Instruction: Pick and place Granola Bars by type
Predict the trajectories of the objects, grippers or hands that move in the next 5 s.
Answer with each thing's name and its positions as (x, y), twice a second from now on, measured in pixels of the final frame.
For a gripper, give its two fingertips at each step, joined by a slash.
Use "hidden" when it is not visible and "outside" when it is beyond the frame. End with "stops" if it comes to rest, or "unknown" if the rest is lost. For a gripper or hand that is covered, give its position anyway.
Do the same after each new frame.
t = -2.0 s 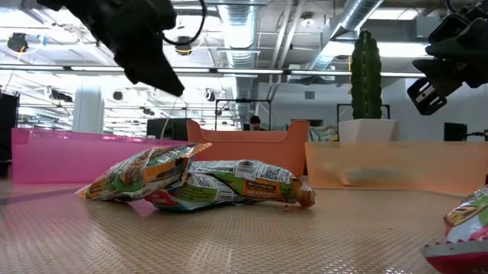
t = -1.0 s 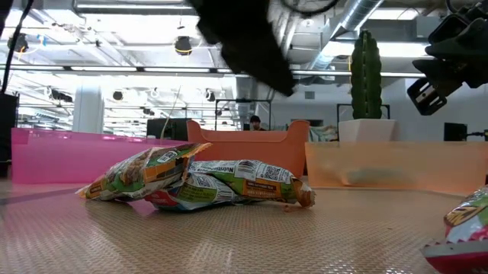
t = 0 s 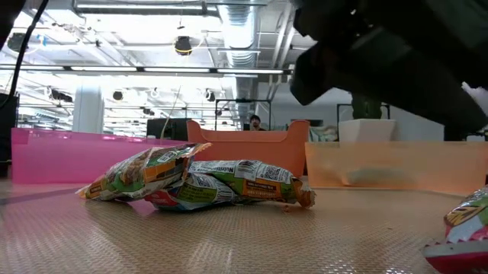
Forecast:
orange and green granola bar: (244, 181) (244, 181) (244, 181) (244, 181) (244, 181) (244, 181) (244, 181) (247, 180) (245, 137) (274, 117) (310, 103)
robot's left gripper: outside (481, 127)/outside outside (486, 198)/outside (341, 139)/(373, 137) (263, 157)/(260, 169) (248, 160)/(240, 173) (238, 187)/(231, 201) (246, 162)/(246, 162) (309, 78)/(310, 78) (328, 81)/(330, 81)

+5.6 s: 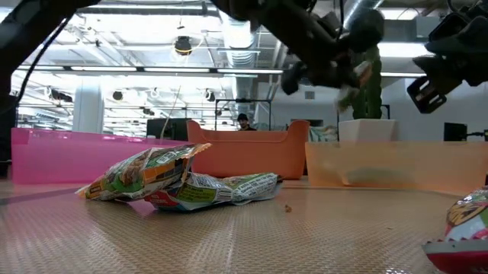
orange and green granola bar: (354, 86) (351, 107) (349, 129) (353, 148) (359, 167) (361, 175) stops
robot's left gripper: (356, 89)/(357, 88) (352, 135)/(354, 134) (349, 137)/(351, 137) (349, 137)/(357, 135) (350, 130)/(368, 125) (331, 104)/(346, 102) (287, 102)/(294, 97) (209, 103)/(198, 98) (160, 110)/(123, 107) (137, 175)/(94, 185) (144, 191)/(106, 205)

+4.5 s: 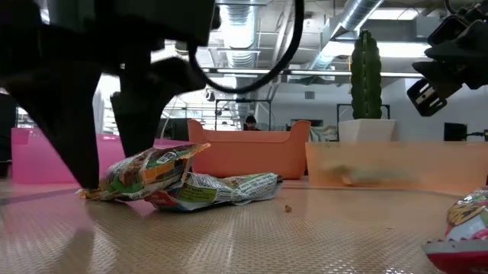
orange and green granola bar: (142, 174) (139, 173) (169, 153) (245, 107) (310, 76) (325, 111) (341, 145) (354, 173) stops
robot's left gripper: (137, 175)/(94, 185) (144, 191)/(106, 205) (132, 171)/(123, 173) (248, 100)/(249, 100) (314, 82)/(318, 81) (347, 116)/(351, 115) (349, 140)/(353, 139) (341, 142)/(356, 139) (356, 136)/(371, 135) (282, 106)/(287, 101) (191, 105)/(182, 99)

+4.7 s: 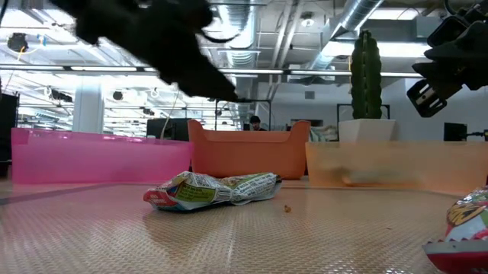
robot's left gripper: (244, 98)/(243, 93) (169, 108)/(157, 102) (141, 114)/(128, 108) (143, 106)/(132, 104) (149, 83)/(143, 82) (134, 77)/(128, 75) (133, 69)/(127, 65) stops
robot's right gripper: (424, 58)/(414, 68) (424, 58)/(414, 69) (424, 58)/(414, 69) (424, 58)/(414, 69) (424, 58)/(414, 69) (424, 59)/(414, 69) (424, 58)/(414, 69) (424, 59)/(414, 69) (424, 58)/(414, 69) (418, 46)/(412, 58) (388, 21)/(380, 32)

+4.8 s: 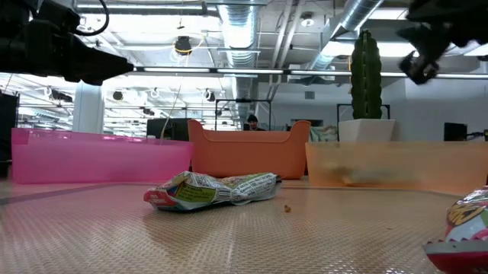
red and teal granola bar: (212, 191) (212, 191) (212, 191) (212, 191) (212, 191) (211, 191) (199, 180) (160, 138) (127, 82) (129, 26) (167, 67)
robot's right gripper: (404, 23)/(397, 35) (353, 42)/(342, 47) (311, 72)/(284, 68) (273, 145)/(242, 128) (284, 175)/(252, 158) (264, 194)/(235, 174) (260, 202)/(246, 193) (224, 177)/(219, 172) (147, 105)/(152, 108) (132, 41)/(136, 47) (164, 76)/(167, 81)

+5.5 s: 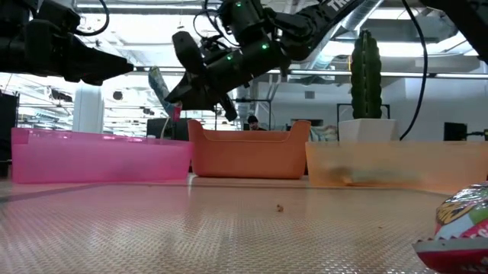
red and teal granola bar: (165, 94) (164, 96) (151, 117) (142, 172) stops
red chocolate chip granola bar: (463, 230) (463, 230) (463, 230) (463, 230) (463, 230) (463, 230) (463, 230) (463, 230) (463, 230) (461, 229) (454, 225)
robot's right gripper: (166, 104)/(170, 108) (169, 109)/(174, 112) (154, 124)/(159, 127) (151, 124)/(162, 132) (148, 114)/(161, 124) (188, 89)/(196, 98) (289, 95)/(277, 105) (446, 106)/(389, 116) outside/(450, 172) outside/(459, 206) outside/(451, 208)

